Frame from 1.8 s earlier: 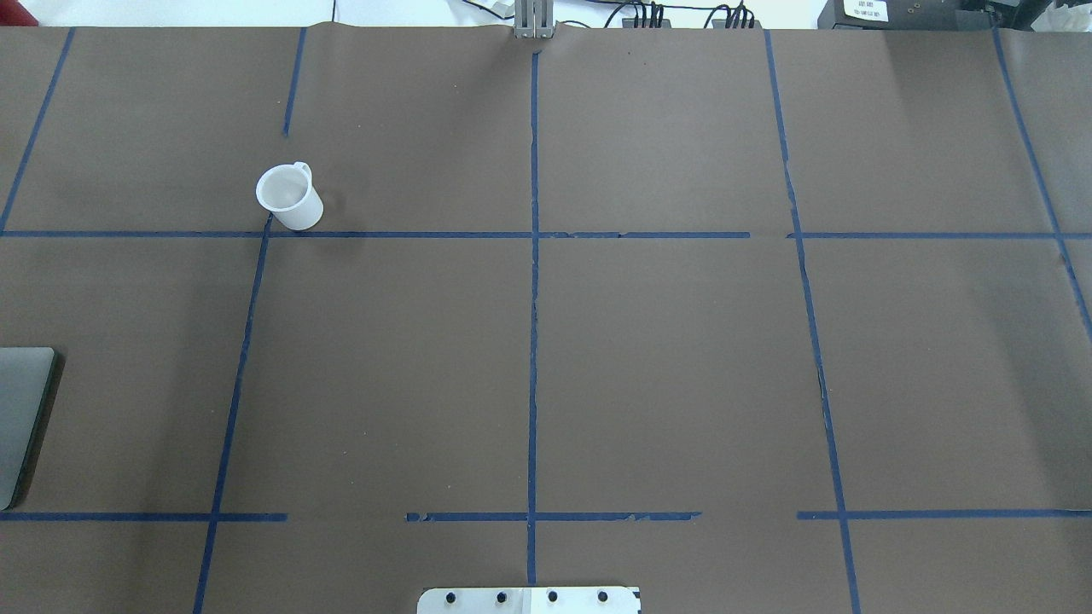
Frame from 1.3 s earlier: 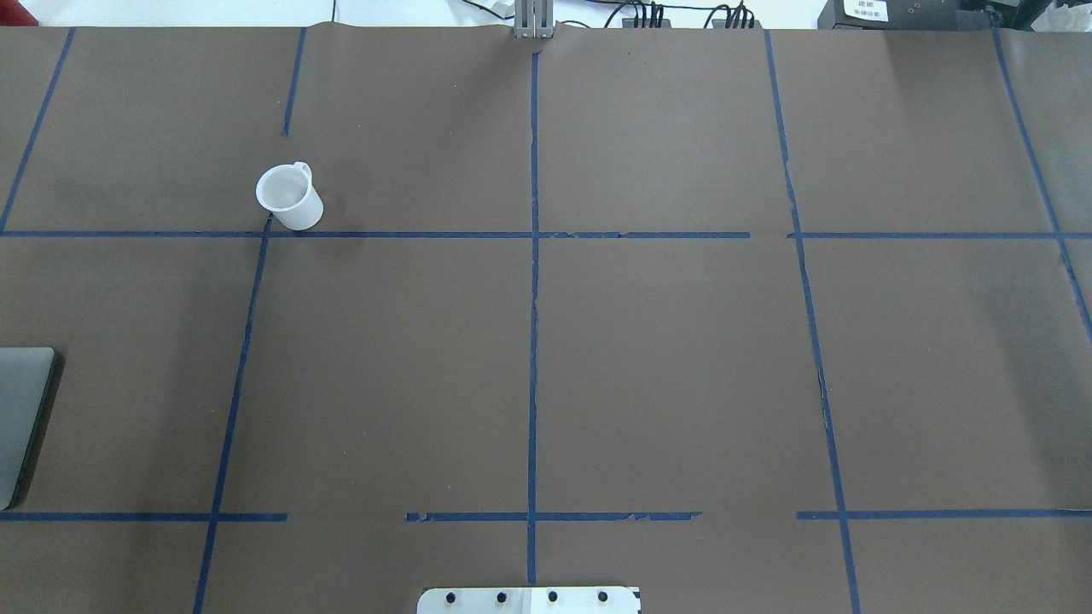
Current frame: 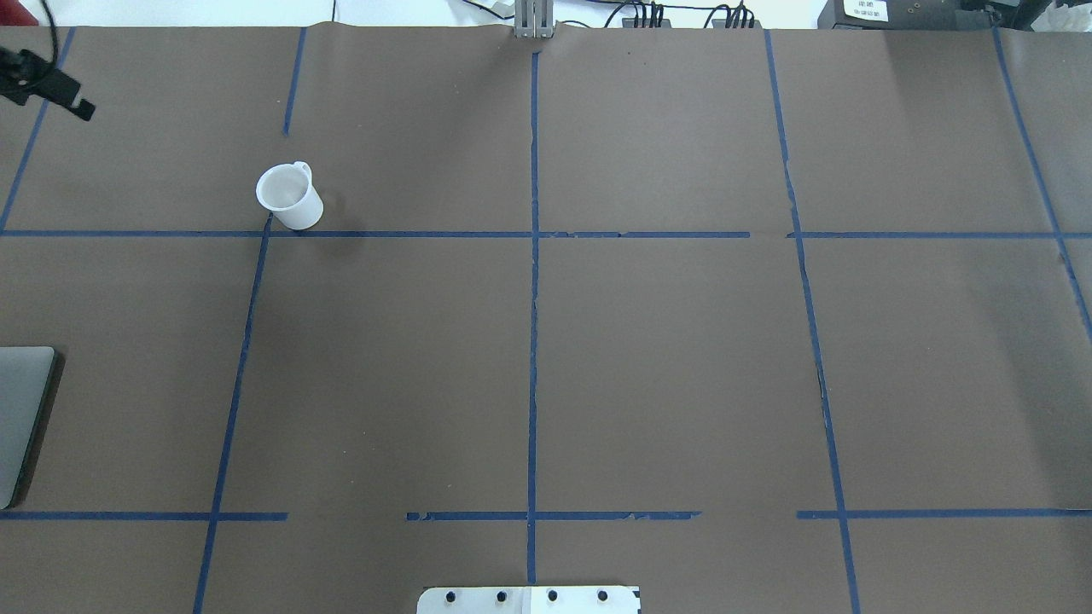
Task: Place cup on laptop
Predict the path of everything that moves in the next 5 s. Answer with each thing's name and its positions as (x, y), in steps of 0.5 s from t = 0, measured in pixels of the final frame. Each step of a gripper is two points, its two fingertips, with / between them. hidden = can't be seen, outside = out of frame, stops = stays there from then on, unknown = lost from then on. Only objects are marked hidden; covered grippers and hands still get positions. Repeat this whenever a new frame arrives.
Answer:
white cup with handle: (290, 196) (290, 196) (290, 196) (290, 196) (288, 201) (283, 211) (271, 197) (196, 146) (59, 159) hidden hidden
black robot gripper: (89, 116)/(22, 101) (243, 106)/(180, 96) (291, 131)/(230, 123) (311, 163)/(256, 155) (320, 186)/(280, 181) (312, 195)/(292, 193) (297, 180)/(285, 179) (222, 129)/(210, 129) (78, 136)/(68, 136) outside outside

